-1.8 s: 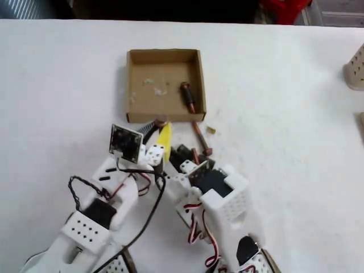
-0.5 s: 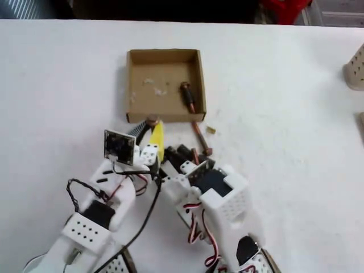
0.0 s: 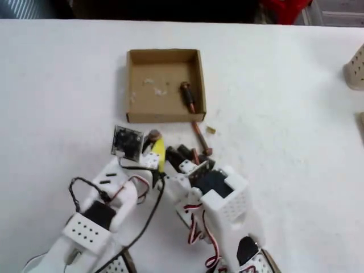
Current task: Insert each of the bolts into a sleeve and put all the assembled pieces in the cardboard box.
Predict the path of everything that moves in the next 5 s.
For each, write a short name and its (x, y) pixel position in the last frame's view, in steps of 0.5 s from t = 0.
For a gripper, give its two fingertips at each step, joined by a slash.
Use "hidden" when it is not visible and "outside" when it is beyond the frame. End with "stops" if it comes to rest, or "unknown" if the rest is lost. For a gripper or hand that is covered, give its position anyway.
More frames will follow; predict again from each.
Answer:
copper bolt: (156, 148) (157, 150) (159, 154) (160, 155) (161, 155) (161, 155) (161, 155) (163, 156) (173, 148) (187, 131) (190, 110)
black sleeve: hidden hidden (159, 152) (160, 152) (160, 152) (160, 152) hidden (162, 153) (173, 145) (187, 129) (191, 108)
left gripper: (151, 136)/(161, 138) (152, 139)/(163, 141) (153, 144)/(174, 150) (147, 146)/(192, 164) (129, 143)/(176, 152) (131, 135)/(175, 142) (131, 133)/(153, 136) (110, 146)/(114, 146) (92, 155)/(96, 155) (88, 164)/(93, 164) (88, 173)/(93, 173)
right gripper: (156, 152)/(167, 148) (156, 152)/(167, 148) (155, 153)/(166, 149) (154, 153)/(166, 149) (155, 151)/(166, 147) (155, 151)/(166, 147) (155, 151)/(166, 147) (156, 152)/(168, 148) (167, 144)/(179, 140) (181, 129)/(193, 127) (184, 111)/(196, 108)

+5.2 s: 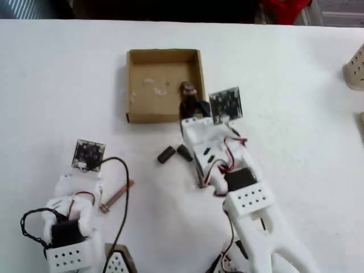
copper bolt: (189, 100) hidden hidden hidden (171, 99) stops
black sleeve: (189, 98) hidden hidden hidden (168, 96) stops
right gripper: (183, 102)/(195, 99) (179, 99)/(190, 96) (174, 96)/(186, 92) (169, 92)/(181, 89) (174, 84)/(192, 80) (177, 90)/(194, 85) (178, 113)/(193, 106) (175, 131)/(186, 121) (172, 149)/(178, 136) (167, 163)/(171, 148) (166, 158)/(168, 147)

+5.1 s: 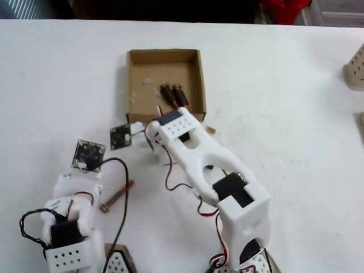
copper bolt: (117, 197) (117, 197) (117, 197) (117, 197) (117, 197) (117, 197) (119, 198) (138, 204) (162, 209) (162, 209) hidden
left gripper: (88, 177)/(92, 177) (88, 177)/(92, 177) (86, 178)/(90, 178) (84, 179)/(89, 179) (85, 189)/(90, 190) (102, 187)/(108, 190) (112, 191)/(119, 197) (117, 196)/(124, 206) (124, 194)/(133, 210) (136, 201)/(141, 219) (143, 211)/(140, 231)
right gripper: (166, 158)/(168, 146) (182, 145)/(191, 138) (203, 160)/(212, 153) (224, 175)/(233, 169) (233, 179)/(243, 175) (233, 180)/(243, 176) (233, 180)/(243, 176) (233, 180)/(243, 176) (241, 177)/(252, 174) (256, 175)/(267, 173) (259, 177)/(270, 175)

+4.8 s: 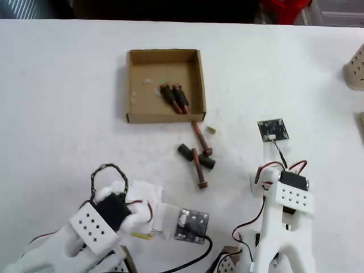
left gripper: (141, 214)/(140, 236) (146, 206)/(140, 225) (156, 208)/(148, 225) (160, 206)/(154, 221) (160, 205)/(159, 221) (161, 204)/(164, 221) (167, 199)/(170, 216) (169, 200)/(171, 217) (169, 204)/(169, 216) (171, 205)/(172, 214) (175, 201)/(176, 210)

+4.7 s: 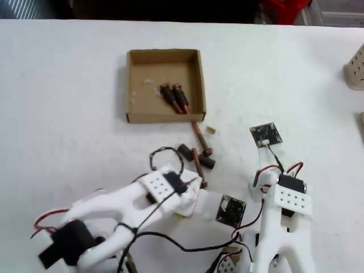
copper bolt: hidden hidden hidden (147, 152) (106, 140) (89, 132) (86, 133) (86, 133) (86, 132) (86, 132) (87, 129)
black sleeve: hidden hidden hidden hidden hidden (227, 148) (197, 124) (176, 122) (170, 121) (152, 130) (156, 141)
left gripper: (173, 204)/(175, 213) (175, 198)/(177, 208) (169, 180)/(174, 188) (144, 147)/(152, 152) (102, 135)/(111, 136) (84, 129)/(94, 127) (81, 129)/(90, 127) (81, 129)/(90, 127) (81, 129)/(90, 127) (81, 129)/(90, 127) (82, 125)/(91, 124)
right gripper: (257, 181)/(268, 178) (257, 181)/(268, 178) (257, 181)/(268, 178) (255, 180)/(266, 177) (243, 172)/(254, 170) (221, 148)/(233, 146) (190, 123)/(203, 121) (169, 120)/(183, 118) (163, 120)/(177, 117) (145, 130)/(158, 126) (149, 141)/(162, 137)

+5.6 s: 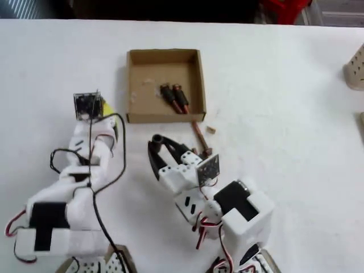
copper bolt: hidden hidden (133, 118) (136, 121) (139, 126) (145, 132) (158, 142) (151, 138) (155, 135) (156, 135) (154, 138)
black sleeve: (157, 143) (157, 143) (157, 143) (157, 147) (157, 151) (158, 155) hidden (158, 156) hidden hidden hidden
left gripper: (95, 102)/(105, 101) (110, 103)/(120, 103) (124, 104)/(136, 104) (130, 108)/(142, 108) (133, 112)/(145, 113) (140, 119)/(152, 120) (154, 129)/(165, 132) (146, 124)/(157, 126) (149, 122)/(160, 124) (150, 122)/(162, 123) (149, 124)/(160, 126)
right gripper: (150, 143)/(163, 139) (150, 143)/(163, 139) (150, 143)/(163, 139) (150, 147)/(163, 142) (151, 151)/(164, 147) (151, 155)/(164, 151) stops

